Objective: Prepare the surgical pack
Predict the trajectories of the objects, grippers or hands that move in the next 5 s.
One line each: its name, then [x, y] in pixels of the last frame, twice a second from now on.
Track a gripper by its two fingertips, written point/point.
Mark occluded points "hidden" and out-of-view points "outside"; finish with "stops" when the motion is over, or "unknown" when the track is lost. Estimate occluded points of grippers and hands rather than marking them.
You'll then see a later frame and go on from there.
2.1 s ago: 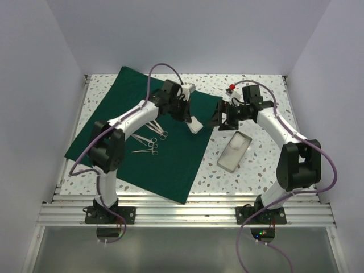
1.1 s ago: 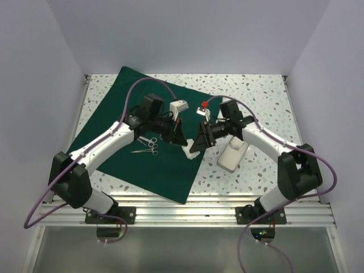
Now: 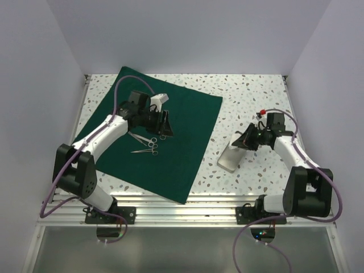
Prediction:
left gripper: [166, 135]/[173, 135] [168, 138]/[175, 138] [169, 138]/[176, 138] [169, 138]/[176, 138] [162, 135]/[171, 135] [151, 132]/[161, 132] [115, 131]/[126, 129] [109, 131]/[119, 129] [113, 132]/[123, 130] stops
right gripper: [231, 144]/[233, 146] [235, 138]/[237, 140] [233, 140]/[235, 142] [234, 144]/[235, 146] [236, 141]/[242, 147] [234, 140]/[245, 149] [213, 150]/[224, 154] [207, 154]/[219, 157] [207, 156]/[218, 158] stops

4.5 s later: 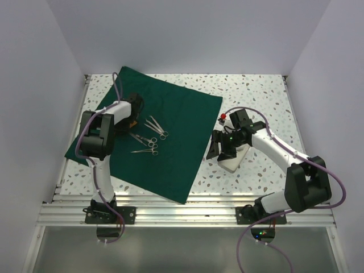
orange bandage strip: hidden hidden [110, 133] [137, 128] [173, 134] [179, 135] [195, 145] [210, 155] [226, 166] [230, 162] [233, 162]
left gripper: [118, 133]/[127, 131] [115, 132]/[124, 130] [112, 131]/[117, 130] [135, 128]/[138, 126] [171, 135]/[172, 132] [178, 136]/[178, 134] [159, 133]/[165, 131] [140, 130]/[151, 128] [120, 127]/[138, 125] [117, 124]/[136, 123] [118, 122]/[138, 121]
right gripper: [206, 159]/[218, 160] [206, 159]/[217, 161] [205, 159]/[216, 161] [190, 142]/[201, 146] [176, 135]/[181, 138] [177, 136]/[179, 139] [193, 145]/[194, 147] [209, 154]/[211, 156] [225, 163]/[227, 165] [229, 158]/[232, 160] [231, 153]/[239, 158]

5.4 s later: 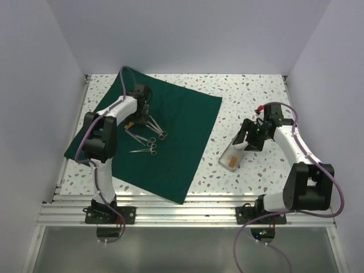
orange bandage strip: [130, 125] [129, 125] [127, 125] [136, 127] [163, 131] [180, 133] [185, 135] [187, 138] [227, 147] [230, 160] [234, 164]
left gripper: [128, 123]/[143, 125] [127, 123]/[138, 126] [127, 124]/[131, 126] [136, 126]/[139, 127] [162, 132]/[164, 131] [178, 135]/[179, 133] [183, 138]/[184, 135] [183, 140]/[184, 137] [156, 140]/[169, 137] [131, 146]/[154, 141] [122, 136]/[144, 131]
right gripper: [233, 143]/[245, 150] [231, 144]/[243, 151] [229, 146]/[241, 152] [219, 144]/[230, 149] [201, 138]/[209, 140] [190, 135]/[196, 137] [186, 134]/[190, 136] [184, 134]/[186, 136] [225, 142]/[228, 144] [231, 154]/[239, 158] [228, 147]/[240, 152]

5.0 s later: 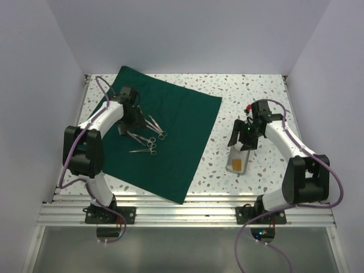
steel scalpel handle: [136, 138] [136, 138] [136, 138] [135, 139] [134, 142] [157, 144] [170, 147] [181, 147] [209, 149] [235, 157] [235, 157]
left gripper: [121, 135]/[143, 130] [118, 130]/[132, 128] [121, 132]/[132, 131] [128, 133]/[130, 133] [128, 134]/[130, 133] [155, 133]/[157, 132] [168, 135]/[170, 133] [166, 133]/[171, 129] [155, 125]/[169, 116] [146, 121]/[162, 113] [147, 121]/[160, 117]
right gripper: [228, 146]/[241, 151] [220, 147]/[233, 151] [219, 147]/[232, 151] [217, 147]/[231, 150] [210, 142]/[224, 145] [171, 141]/[184, 142] [167, 140]/[177, 143] [176, 147]/[181, 147] [206, 149]/[209, 150] [232, 157]/[236, 158] [232, 153]/[240, 154]

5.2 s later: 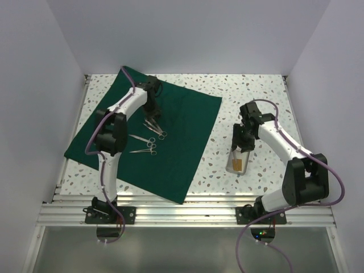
steel tweezers: [156, 124] [157, 124] [163, 126] [176, 130] [183, 131] [204, 136] [230, 153] [232, 158] stops
steel tweezers: [154, 126] [154, 126] [154, 126] [154, 126] [154, 126] [154, 126] [154, 126] [154, 126] [154, 125] [159, 127] [171, 131]
left gripper: [147, 121]/[159, 118] [152, 122]/[158, 121] [161, 124]/[163, 123] [175, 128]/[177, 126] [175, 129]/[182, 125] [159, 126]/[173, 120] [143, 122]/[160, 117] [141, 123]/[156, 118] [143, 122]/[152, 120] [154, 123]/[157, 122] [169, 127]/[171, 125]
right gripper: [231, 151]/[241, 152] [227, 149]/[238, 151] [208, 144]/[221, 146] [182, 139]/[194, 142] [181, 138]/[188, 140] [202, 143]/[205, 143] [230, 159]/[233, 160] [232, 161]/[239, 163] [231, 157]/[241, 160] [219, 151]/[229, 153] [184, 140]/[194, 143]

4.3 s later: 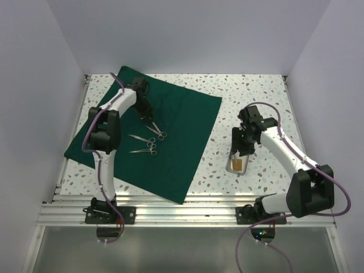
steel tweezers: [155, 125] [167, 130] [177, 135] [183, 140] [217, 150] [238, 156] [239, 159] stops
left gripper: [150, 122]/[152, 121] [164, 126]/[167, 124] [172, 128]/[176, 125] [168, 127]/[178, 121] [145, 129]/[161, 121] [132, 134]/[150, 126] [132, 136]/[146, 131] [134, 138]/[144, 134] [136, 139]/[141, 136] [137, 139]/[140, 137] [141, 133]/[144, 132]
right gripper: [230, 154]/[240, 156] [195, 144]/[205, 146] [176, 138]/[184, 141] [181, 142]/[185, 143] [215, 154]/[218, 155] [235, 159]/[242, 160] [233, 156]/[245, 158] [232, 154]/[245, 155] [231, 154]/[244, 155] [229, 151]/[242, 151] [206, 144]/[220, 145]

